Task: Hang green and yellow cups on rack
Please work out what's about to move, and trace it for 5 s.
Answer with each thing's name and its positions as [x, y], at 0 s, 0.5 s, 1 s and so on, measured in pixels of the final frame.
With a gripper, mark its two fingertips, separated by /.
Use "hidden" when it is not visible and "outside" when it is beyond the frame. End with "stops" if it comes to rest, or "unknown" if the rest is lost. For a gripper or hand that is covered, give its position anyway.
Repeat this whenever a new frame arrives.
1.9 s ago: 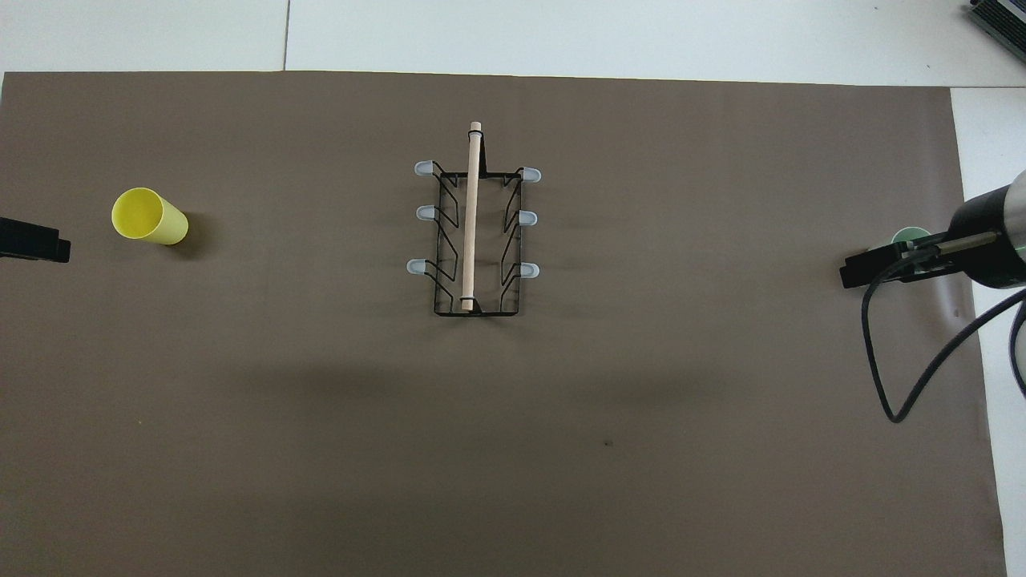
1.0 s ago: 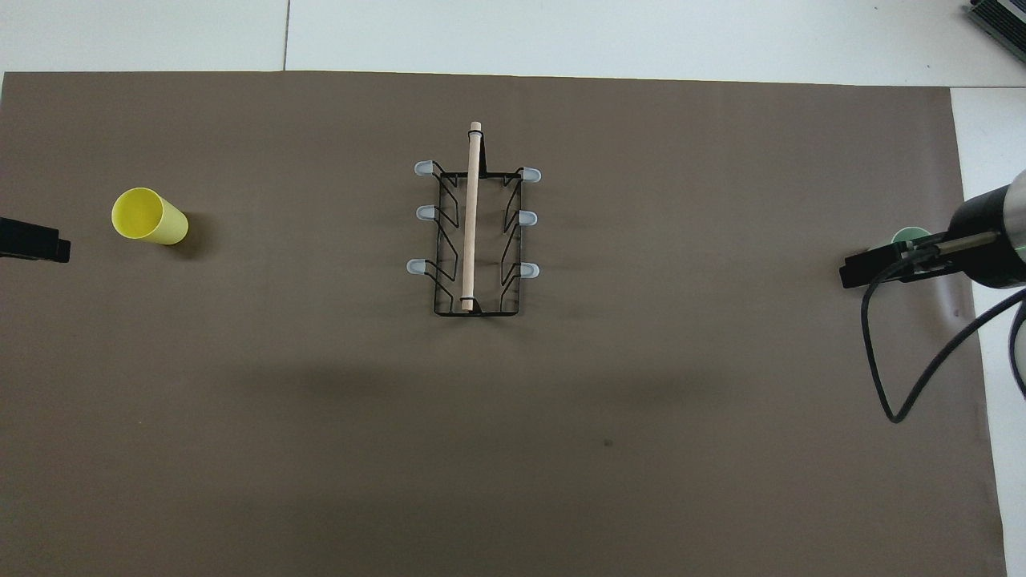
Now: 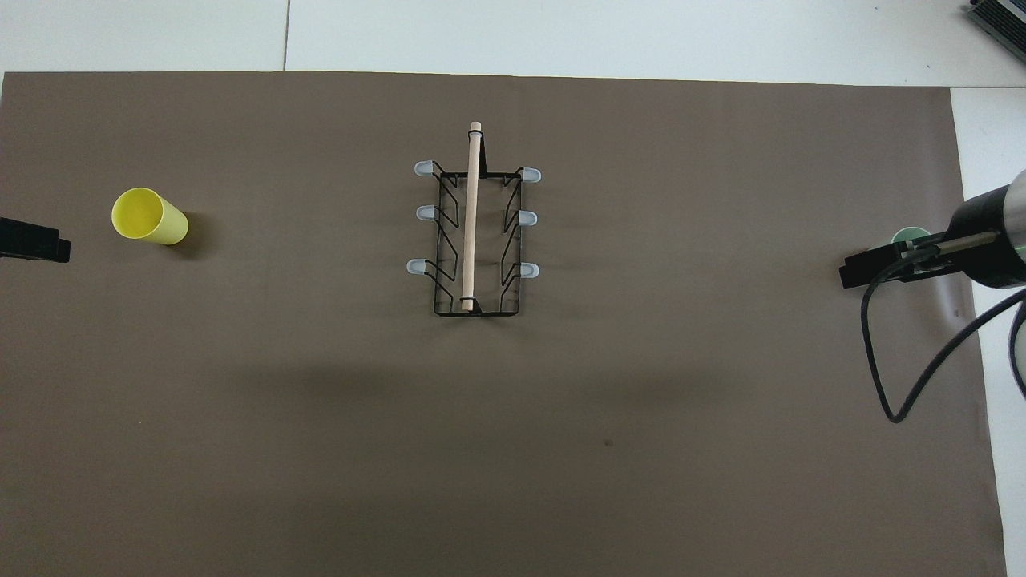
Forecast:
robot's left gripper: [57, 250]/outside [57, 250]/outside [57, 250]/outside [57, 250]/outside [58, 250]/outside [60, 250]/outside [76, 224]/outside [89, 173]/[31, 217] [97, 147]/[65, 207] [76, 152]/[60, 211] [66, 157]/[69, 215]
robot's right gripper: [931, 264]/[849, 277] [931, 264]/[850, 276] [931, 263]/[850, 276] [927, 259]/[846, 272] [911, 241]/[832, 255] [897, 229]/[825, 259] [911, 225]/[859, 281] [918, 230]/[887, 295] [879, 225]/[880, 289] [846, 239]/[857, 296] [848, 238]/[860, 292]

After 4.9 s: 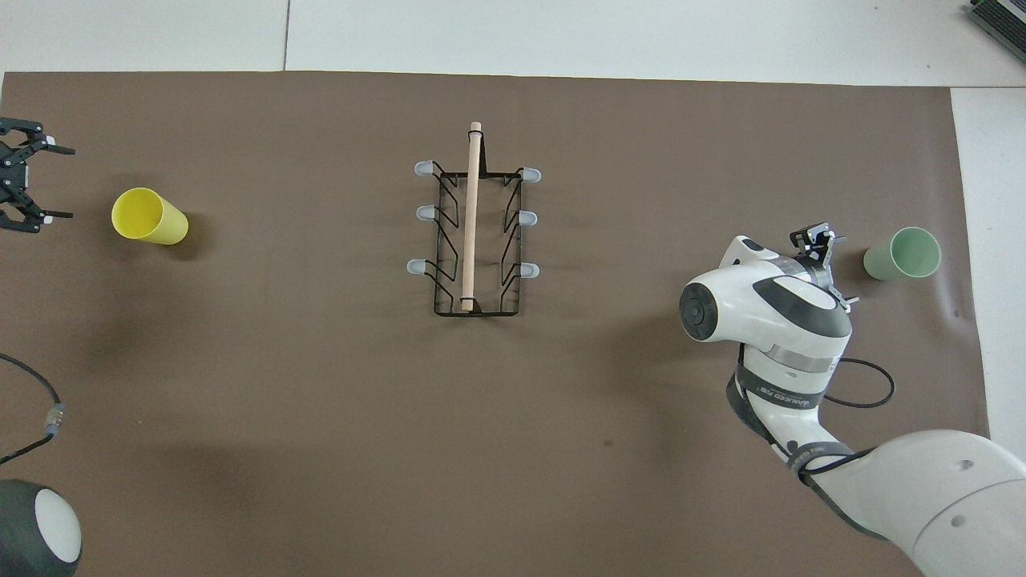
yellow cup: [149, 216] [149, 216] [149, 216] [151, 210] [153, 204] [155, 189] [151, 161] [134, 123] [160, 123] [185, 123] [241, 166]
pale green cup: [904, 255] [904, 255] [904, 255] [904, 255] [897, 258] [893, 260] hidden [757, 275] [681, 244] [604, 212] [564, 242]
robot's left gripper: [65, 154]/[65, 213] [80, 185]/[95, 238] [105, 208]/[134, 252] [130, 200]/[166, 239] [145, 188]/[184, 225] [154, 182]/[190, 215] [143, 137]/[174, 166] [94, 76]/[121, 119] [105, 50]/[115, 101] [178, 76]/[164, 124] [269, 129]/[239, 164]
robot's right gripper: [842, 239]/[855, 294] [880, 232]/[890, 286] [884, 231]/[898, 284] [889, 230]/[904, 283] [892, 236]/[902, 274] [869, 240]/[870, 282] [817, 255]/[804, 299] [740, 242]/[720, 286] [680, 199]/[662, 246] [613, 189]/[587, 238] [571, 225]/[542, 271]

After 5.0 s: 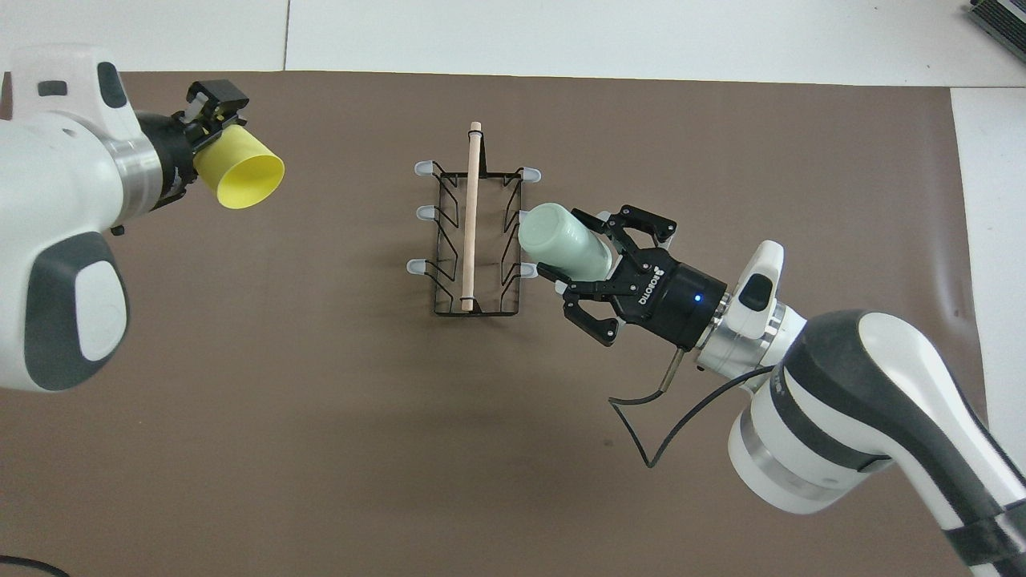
yellow cup: [239, 165] [330, 213] [373, 236] [383, 224] [390, 215] [412, 252] [428, 270] stops
pale green cup: [564, 242] [532, 264] [529, 266] [519, 267] [511, 268] [514, 269] stops
robot's left gripper: [267, 128]/[237, 163] [343, 170]/[307, 192] [389, 199]/[354, 215] [404, 191]/[370, 207] [410, 182]/[376, 197] [426, 213]/[390, 226] [422, 243]/[392, 254] [414, 230]/[361, 251] [333, 212]/[263, 225] [221, 222]/[144, 221] [112, 249]/[24, 240]
robot's right gripper: [571, 225]/[542, 271] [538, 242]/[509, 285] [537, 243]/[508, 284] [520, 244]/[493, 284] [518, 247]/[492, 286] [519, 248]/[493, 285] [527, 248]/[493, 296] [545, 253]/[506, 301] [559, 261]/[519, 307] [591, 252]/[558, 305] [663, 199]/[641, 259]

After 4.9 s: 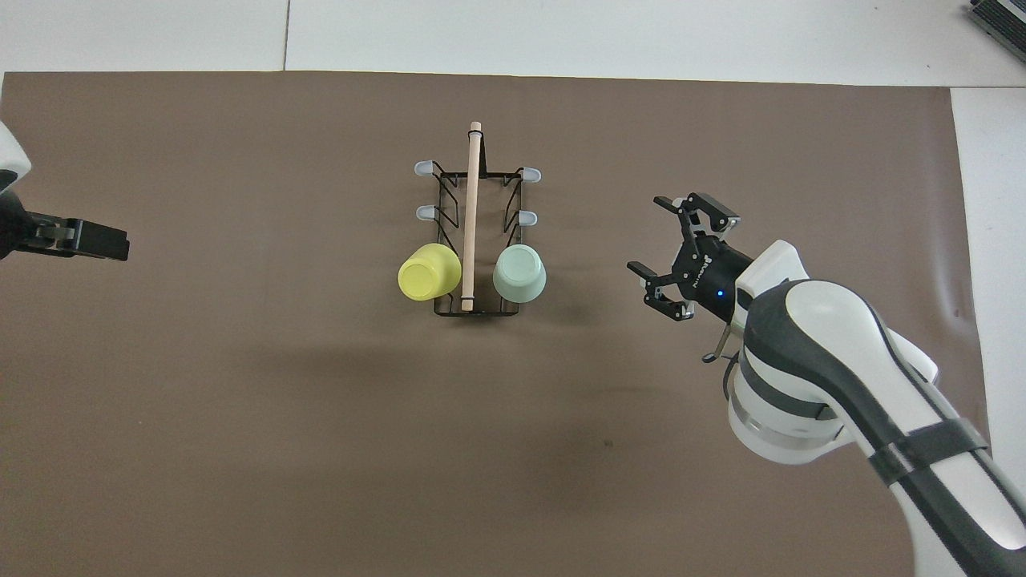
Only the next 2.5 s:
robot's left gripper: [121, 249]/[34, 241] [104, 251]/[14, 242] [93, 258]/[4, 253] [112, 258]/[23, 256] stops
robot's right gripper: [655, 204]/[631, 263] [705, 190]/[699, 257] [746, 224]/[735, 296] [832, 271]/[796, 325] [885, 294]/[823, 325] [875, 296]/[805, 315]

